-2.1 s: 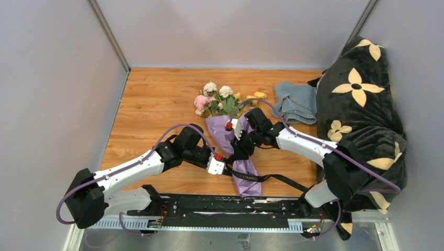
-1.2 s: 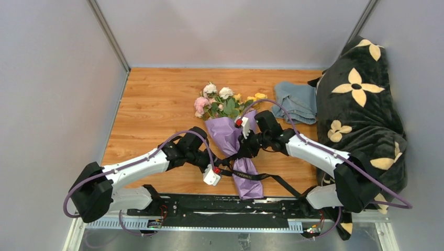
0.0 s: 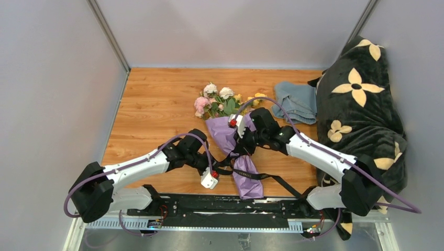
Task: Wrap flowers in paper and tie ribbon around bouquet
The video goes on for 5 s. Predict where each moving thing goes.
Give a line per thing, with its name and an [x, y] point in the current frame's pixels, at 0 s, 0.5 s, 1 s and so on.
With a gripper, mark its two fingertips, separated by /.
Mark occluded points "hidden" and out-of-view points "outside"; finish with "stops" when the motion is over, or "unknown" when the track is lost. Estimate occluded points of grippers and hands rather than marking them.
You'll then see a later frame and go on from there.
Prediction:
black ribbon: [255, 175] [253, 175] [254, 176] [255, 177] [255, 177] [246, 166] stops
robot's left gripper: [220, 166]/[220, 166] [217, 166]/[217, 166] [232, 163]/[227, 171] [237, 171]/[233, 177] [234, 174]/[234, 174] [241, 155]/[241, 155] [238, 153]/[238, 153] stops
robot's right gripper: [234, 151]/[234, 151] [239, 155]/[239, 155] [237, 154]/[237, 154] [237, 153]/[237, 153] [238, 153]/[238, 153] [240, 153]/[240, 153] [238, 154]/[238, 154] [243, 146]/[247, 140] [242, 148]/[242, 148] [237, 153]/[238, 152] [236, 155]/[237, 153]

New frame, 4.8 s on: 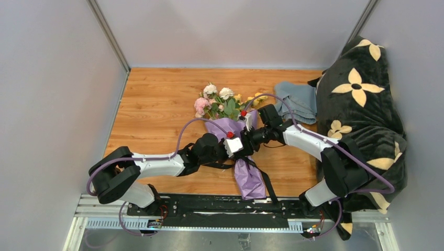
black ribbon: [245, 165] [245, 165] [245, 165] [244, 164] [247, 164] [249, 164] [249, 165] [247, 162] [245, 157] [240, 154] [236, 152]
robot's left gripper: [237, 152]/[237, 152] [237, 152]/[237, 152] [237, 152]/[237, 152] [226, 140]/[229, 157] [221, 151]/[220, 159] [217, 154]/[217, 154] [214, 154]/[214, 154] [217, 153]/[217, 153] [215, 155]/[215, 155] [208, 156]/[208, 156] [201, 151]/[201, 151]
robot's right gripper: [236, 156]/[238, 153] [236, 154]/[238, 151] [236, 154]/[236, 154] [237, 152]/[237, 152] [237, 151]/[237, 151] [249, 150]/[249, 150] [247, 155]/[247, 155] [230, 158]/[230, 158] [258, 145]/[258, 145] [271, 151]/[271, 151] [274, 151]/[274, 151]

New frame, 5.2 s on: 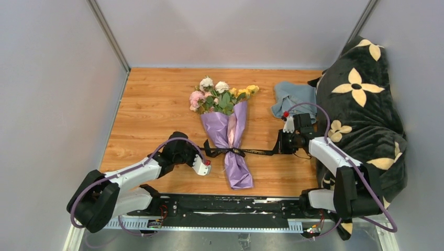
flower bouquet in purple paper: [225, 128] [219, 128] [216, 128] stops
black ribbon: [234, 151] [224, 152] [219, 153] [220, 154] [220, 154] [217, 153] [211, 151] [208, 152] [207, 152] [204, 155] [203, 156]
robot's left gripper: [197, 147]/[197, 147] [186, 151]/[186, 151] [196, 133]/[194, 149] [214, 148]/[210, 157] [214, 151]/[214, 151] [213, 154]/[213, 154] [202, 169]/[202, 169] [192, 183]/[192, 183] [191, 186]/[187, 189] [186, 145]/[181, 163] [189, 141]/[187, 149]
robot's right gripper: [274, 152]/[274, 152] [280, 153]/[280, 153] [234, 148]/[236, 145] [232, 149]/[234, 146] [229, 147]/[231, 146] [217, 140]/[218, 139] [214, 136]/[215, 135] [221, 160]/[226, 150] [220, 166]/[224, 156] [218, 165]/[221, 155] [220, 160]/[220, 160]

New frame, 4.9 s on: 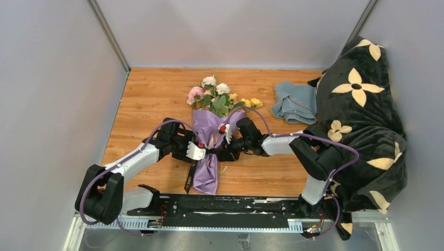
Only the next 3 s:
flower bouquet in purple paper: [215, 128] [214, 128] [214, 128] [213, 128] [213, 128] [208, 120] [207, 120]
black ribbon: [203, 157] [205, 155] [202, 154] [199, 153] [198, 153] [194, 143] [194, 142]
robot's left gripper: [191, 135]/[187, 151] [182, 139]/[182, 139] [178, 141]/[178, 141] [157, 124]/[161, 145] [161, 141]/[172, 150] [180, 133]/[189, 137] [147, 117]/[165, 119]
robot's right gripper: [219, 160]/[219, 159] [226, 163]/[226, 163] [230, 167]/[230, 167] [237, 160]/[243, 152] [227, 141]/[232, 138] [224, 125]/[233, 121] [282, 120]/[300, 119]

